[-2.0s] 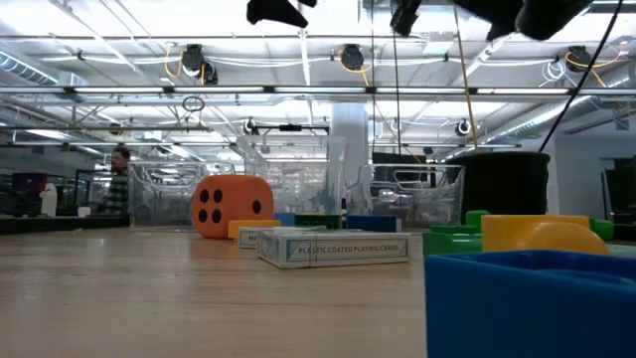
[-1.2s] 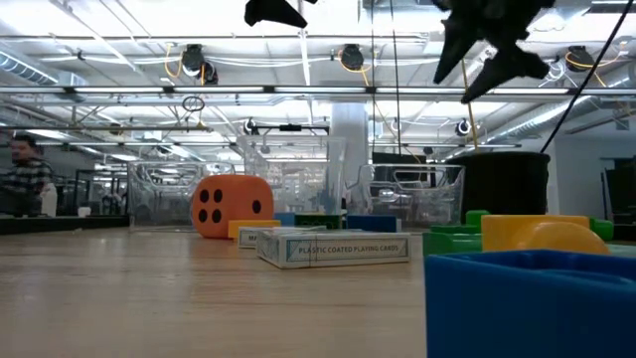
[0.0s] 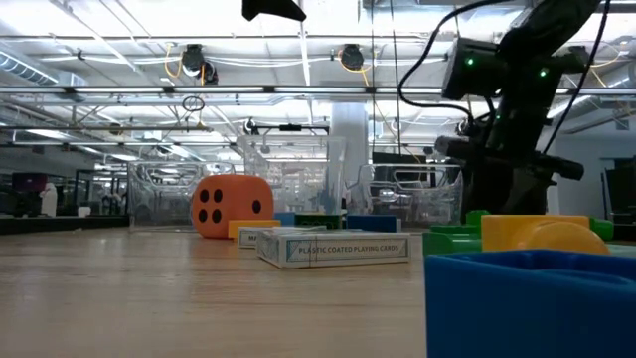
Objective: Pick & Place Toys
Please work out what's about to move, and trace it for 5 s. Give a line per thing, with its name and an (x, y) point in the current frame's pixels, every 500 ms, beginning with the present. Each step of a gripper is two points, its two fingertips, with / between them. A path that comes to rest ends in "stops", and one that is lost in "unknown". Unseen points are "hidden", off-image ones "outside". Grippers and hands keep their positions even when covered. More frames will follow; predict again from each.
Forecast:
light green toy block: (493, 229) (498, 229) (500, 229) (484, 170) (424, 39) (388, 1) hidden hidden hidden hidden hidden
robot's left gripper: (305, 19)/outside (305, 19)/outside (305, 19)/outside (301, 24)/outside (327, 8)/outside outside outside outside outside outside (314, 54)/(319, 43)
robot's right gripper: (469, 212)/(503, 218) (486, 226)/(520, 227) (496, 226)/(511, 226) (492, 176)/(505, 181) (419, 12)/(422, 32) outside/(386, 1) outside outside outside outside outside

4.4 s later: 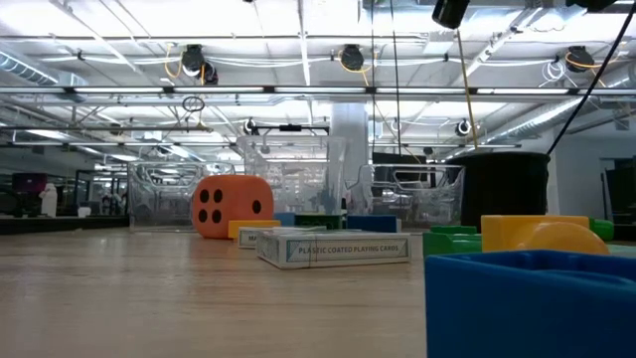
light green toy block: hidden hidden hidden (303, 159) (306, 185) (304, 193) (305, 202) (308, 212) stops
robot's left gripper: outside (311, 39)/(316, 27) (308, 104)/(314, 98) (301, 156)/(308, 153) (299, 181)/(306, 179) (298, 187)/(304, 185) (296, 188)/(307, 184) (300, 120)/(311, 110) outside outside outside
robot's right gripper: outside outside outside outside/(387, 12) outside/(388, 24) outside/(389, 26) outside/(389, 26) outside/(385, 35) (375, 1)/(380, 42) (373, 8)/(379, 48) outside/(394, 11)

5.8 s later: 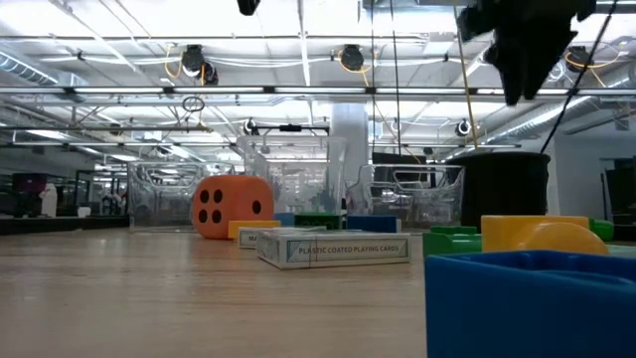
dark green toy block: (455, 244) (455, 244) (455, 244) (455, 244) (455, 244) (455, 244) (440, 243) (398, 240) (368, 237) stops
robot's right gripper: (528, 106)/(513, 112) (470, 133)/(456, 145) (393, 88)/(408, 118) (405, 124)/(438, 153) (411, 126)/(442, 158) (419, 155)/(443, 178) (440, 231)/(467, 253) (389, 230)/(409, 243) (370, 166)/(377, 177) (369, 159)/(376, 178) (354, 193)/(364, 206)

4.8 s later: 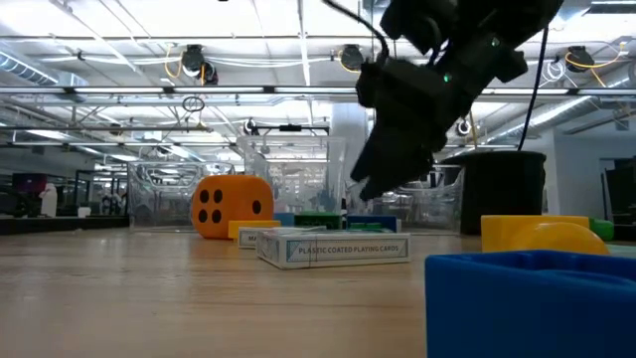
dark green toy block: (368, 237) (368, 237) (369, 236) (371, 235) (332, 94) (358, 20) (362, 11) (361, 19) (359, 27) stops
robot's left gripper: outside outside outside outside outside (303, 12)/outside (344, 29)/outside (364, 29)/outside (361, 37)/outside (362, 40)/outside (361, 41)/(369, 9)
robot's right gripper: (352, 181)/(363, 199) (364, 219)/(370, 224) (362, 225)/(371, 224) (381, 241)/(389, 241) (334, 49)/(339, 65) outside/(365, 9) (358, 15)/(362, 27) (359, 25)/(363, 36) (360, 32)/(365, 41) stops

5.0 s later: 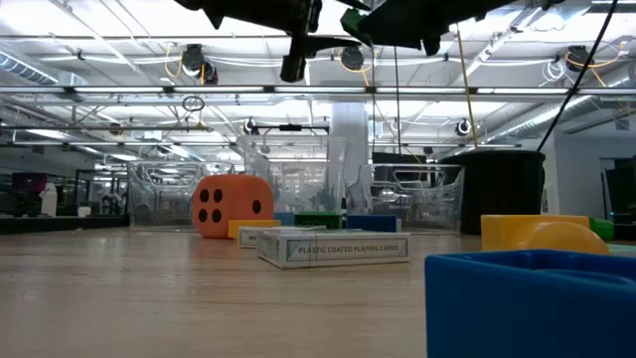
dark green toy block: (358, 25) (357, 24) (348, 30) (333, 39) (324, 84) (310, 165) (304, 199) (302, 213) stops
robot's left gripper: (361, 41)/(369, 9) (361, 38)/(366, 19) (360, 28)/(362, 12) (337, 16)/(340, 3) (328, 84)/(333, 78) (305, 171)/(311, 169) (300, 196)/(304, 195) (298, 196)/(304, 195) (325, 122)/(336, 112) outside outside
robot's right gripper: (360, 30)/(364, 40) (360, 31)/(365, 42) outside/(382, 13) outside (384, 31)/(394, 47) (382, 42)/(392, 58) stops

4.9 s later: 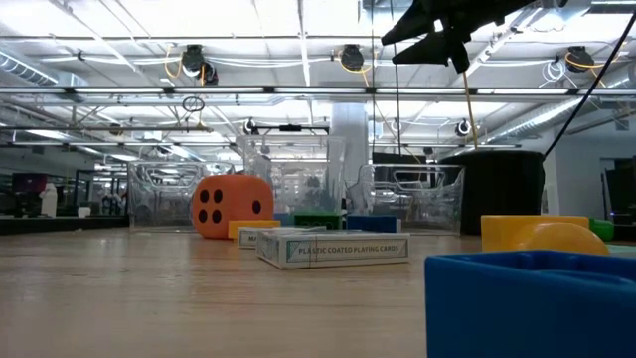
robot's left gripper: outside (268, 5)/outside (229, 3)/outside outside outside outside outside outside stops
robot's right gripper: (383, 44)/(393, 61) (383, 44)/(393, 61) (381, 24)/(385, 47) (434, 44)/(432, 56) (504, 63)/(502, 71) (458, 49)/(449, 67) (490, 46)/(475, 73) (570, 107)/(579, 112) (595, 102)/(597, 106) (628, 144)/(618, 144) (618, 172)/(610, 166)

